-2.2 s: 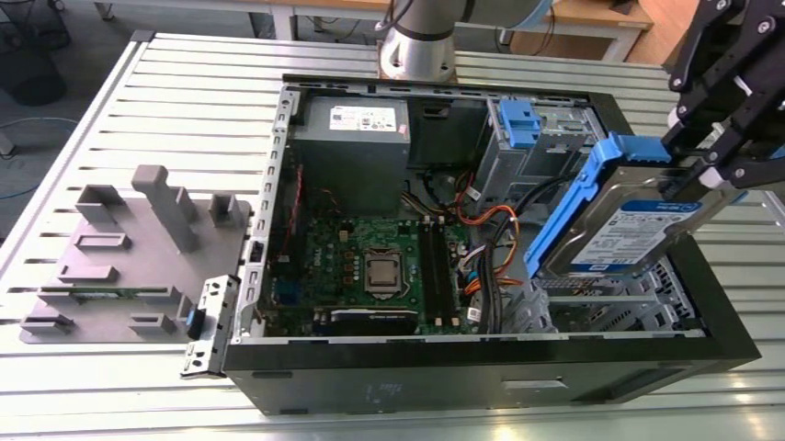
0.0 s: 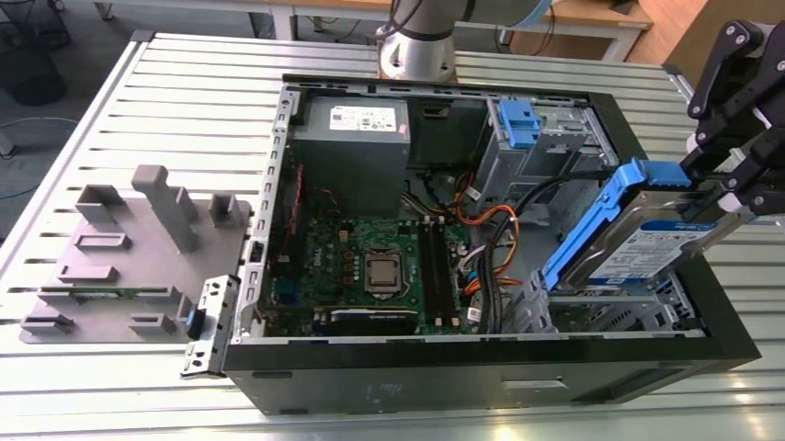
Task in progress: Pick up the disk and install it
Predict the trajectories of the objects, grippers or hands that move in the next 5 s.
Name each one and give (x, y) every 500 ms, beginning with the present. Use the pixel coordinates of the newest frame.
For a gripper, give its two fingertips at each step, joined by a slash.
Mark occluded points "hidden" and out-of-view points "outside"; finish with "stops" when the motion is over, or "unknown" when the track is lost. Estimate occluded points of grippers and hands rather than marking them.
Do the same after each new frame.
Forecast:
hard disk in blue caddy: (645, 229) (643, 232) (641, 235) (638, 238) (635, 241) (629, 247) (623, 253) (617, 258) (613, 261) (610, 264) (607, 266)
black robot gripper: (688, 214)/(678, 191) (684, 219)/(675, 195) (680, 223)/(671, 199) (676, 227)/(668, 204) (672, 232)/(663, 208) (664, 238)/(655, 216) (655, 246)/(646, 223) (647, 252)/(639, 230) (641, 256)/(633, 234) (637, 260)/(629, 238) (634, 262)/(626, 240)

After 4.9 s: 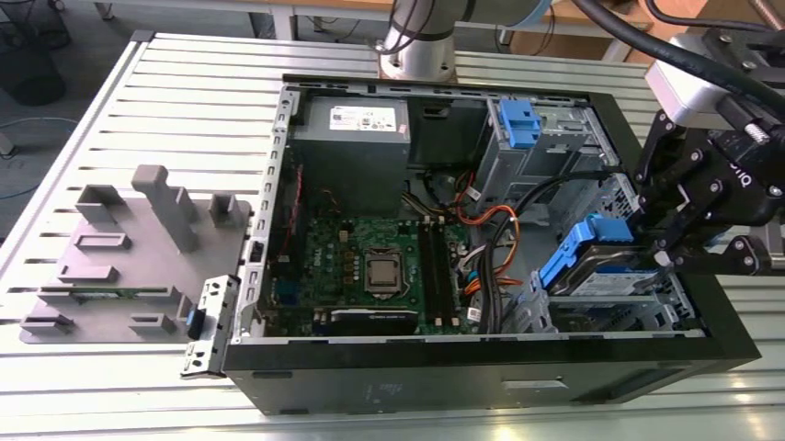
hard disk in blue caddy: (607, 266) (607, 266) (603, 269) (598, 273) (594, 277) (589, 281) (584, 286) (580, 290) (575, 294) stops
black robot gripper: (634, 262)/(626, 240) (634, 262)/(626, 240) (629, 266)/(621, 244) (624, 269)/(617, 249) (619, 273)/(612, 252) (617, 277)/(609, 256) (614, 281)/(607, 261) (611, 285)/(604, 265) stops

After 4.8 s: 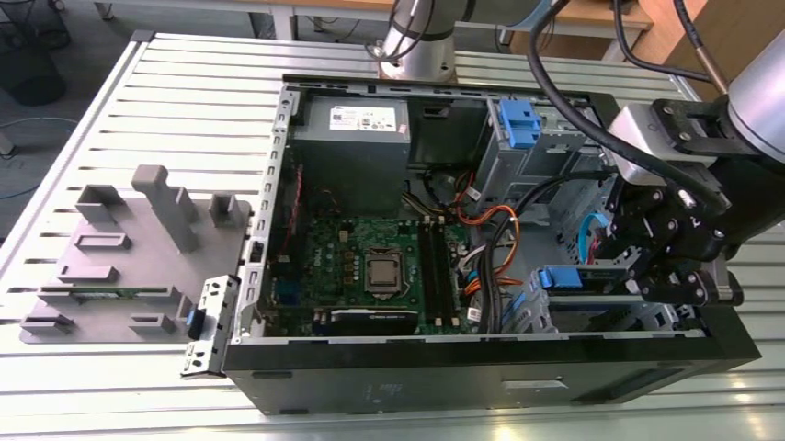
black robot gripper: (607, 290)/(601, 269) (608, 291)/(597, 261) (609, 291)/(595, 255) (609, 290)/(596, 254) (610, 290)/(597, 252) (612, 288)/(598, 250) (616, 284)/(600, 246) (621, 279)/(602, 241) stops

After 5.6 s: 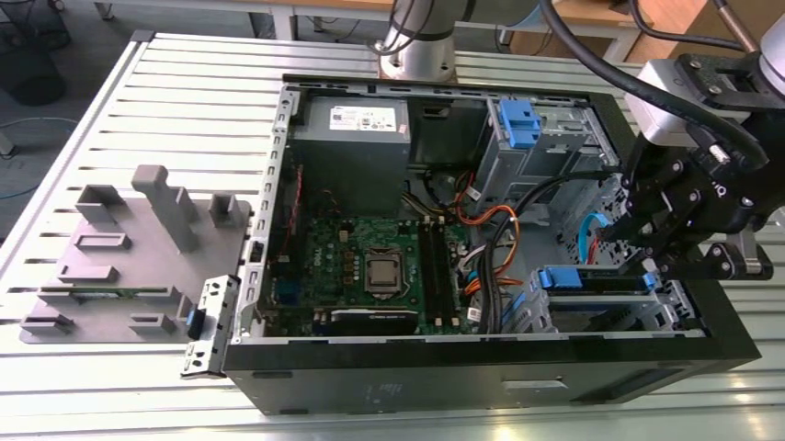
black robot gripper: (622, 272)/(601, 236) (621, 271)/(600, 236) (620, 270)/(599, 235) (618, 268)/(598, 235) (617, 267)/(597, 234) (618, 266)/(598, 234) (620, 264)/(599, 234) (621, 263)/(600, 234) (621, 260)/(600, 234) (619, 255)/(600, 233) (618, 251)/(599, 232)

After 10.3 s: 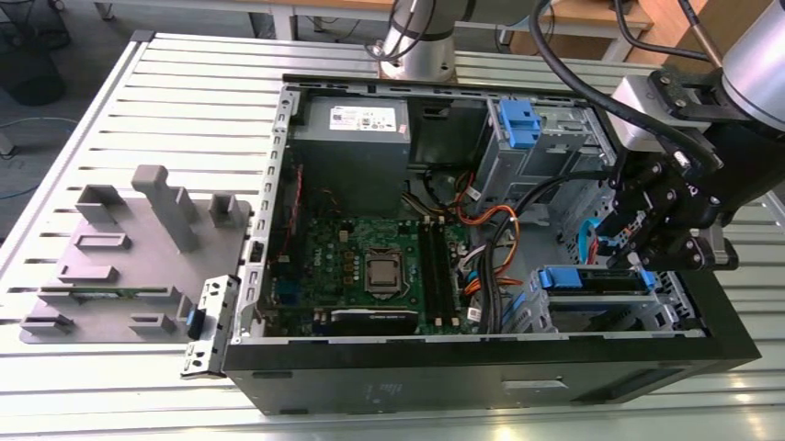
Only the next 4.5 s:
black robot gripper: (610, 265)/(595, 235) (607, 260)/(597, 238) (605, 255)/(599, 241) (605, 254)/(600, 241) (604, 255)/(599, 242) (603, 256)/(598, 243) (600, 256)/(595, 243) stops

